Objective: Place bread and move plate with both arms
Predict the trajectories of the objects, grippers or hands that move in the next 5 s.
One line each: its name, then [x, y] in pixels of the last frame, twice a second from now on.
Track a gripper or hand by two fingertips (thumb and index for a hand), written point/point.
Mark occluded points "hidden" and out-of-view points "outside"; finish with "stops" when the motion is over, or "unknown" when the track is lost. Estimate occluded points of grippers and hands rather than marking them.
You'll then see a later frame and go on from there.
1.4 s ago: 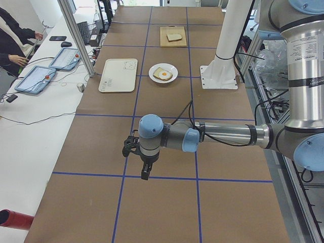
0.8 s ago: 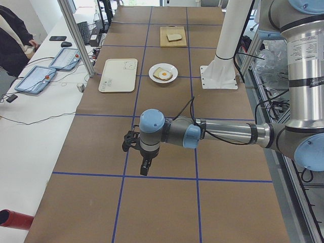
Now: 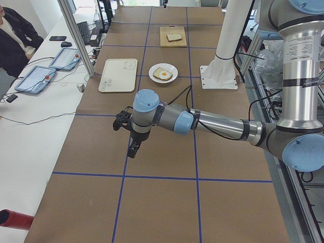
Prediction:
plain bread slice: [174, 37] [174, 37] [174, 37] [174, 37] [174, 37] [174, 37] [174, 37] [172, 37] [167, 41] [161, 46] [158, 54]
hand on the left: [30, 55]/[32, 57] [31, 55]/[33, 56] [31, 54]/[33, 56] [32, 52]/[34, 53] [41, 45]/[45, 46] [66, 32]/[69, 33] [72, 28]/[76, 30] [49, 39]/[52, 43] [41, 43]/[44, 47] stops
robot's left gripper: [133, 156]/[141, 141] [127, 153]/[136, 138] stops
robot's right gripper: [165, 8]/[164, 6] [165, 23]/[166, 20] [169, 32]/[169, 30] [172, 34]/[172, 32] [173, 35]/[173, 34] [173, 35]/[173, 35] [174, 35]/[174, 35] [172, 32]/[172, 32] [169, 32]/[169, 32] [161, 36]/[161, 36] [159, 52]/[159, 52]

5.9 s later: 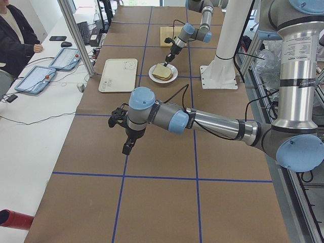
hand on the left: [40, 46]/[43, 48] [40, 46]/[43, 48] outside outside outside [24, 63]/[25, 66] [26, 61]/[27, 64] [28, 58]/[29, 61] [29, 57]/[31, 60] [30, 57]/[32, 59] outside
hand on the right: outside outside outside [34, 49]/[35, 52] [31, 52]/[32, 55] [28, 55]/[29, 58] [28, 54]/[30, 58] [28, 54]/[30, 57] [30, 53]/[31, 56] [32, 52]/[32, 55] [32, 52]/[33, 54]
robot's left gripper: [127, 153]/[136, 138] [128, 153]/[136, 138] [123, 145]/[133, 131] [122, 135]/[133, 121] [132, 118]/[141, 104] [148, 96]/[152, 82] [155, 86]/[156, 74] [158, 86]/[158, 75] [162, 82]/[162, 77] [162, 84]/[162, 79] [164, 84]/[163, 79]
robot's right gripper: [164, 65]/[164, 65] [161, 61]/[162, 60] [150, 45]/[152, 42] [150, 28]/[150, 23] [162, 12]/[161, 8] [172, 6]/[171, 2] stops

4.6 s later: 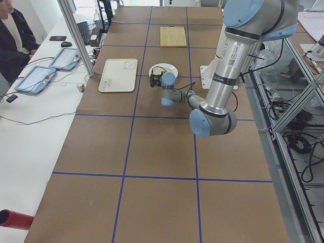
plain bread slice: [161, 72] [161, 72] [160, 71] [156, 67] [152, 63] [142, 64] [131, 66] [120, 68] [117, 69] stops
white round plate: [163, 73] [163, 73] [162, 72] [158, 68] [154, 64] [144, 65] [133, 67] [122, 70] [119, 70] stops
toast with fried egg: [163, 74] [163, 74] [161, 73] [157, 69] [153, 65] [144, 66] [133, 68] [122, 71] [119, 71] stops
robot's left gripper: [162, 84]/[162, 79] [165, 84]/[164, 79] [166, 83]/[166, 79] [167, 79]/[167, 78] [162, 71]/[161, 70] [143, 69]/[143, 68] [126, 71]/[126, 71] [127, 74]/[127, 74] [134, 81]/[132, 72] [138, 85]/[140, 75] [130, 96]/[137, 88]

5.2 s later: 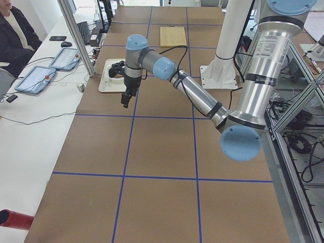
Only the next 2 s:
robot's left gripper: [126, 108]/[134, 97] [128, 143]/[135, 128] [142, 168]/[147, 151] [146, 173]/[151, 155] [146, 172]/[151, 155]

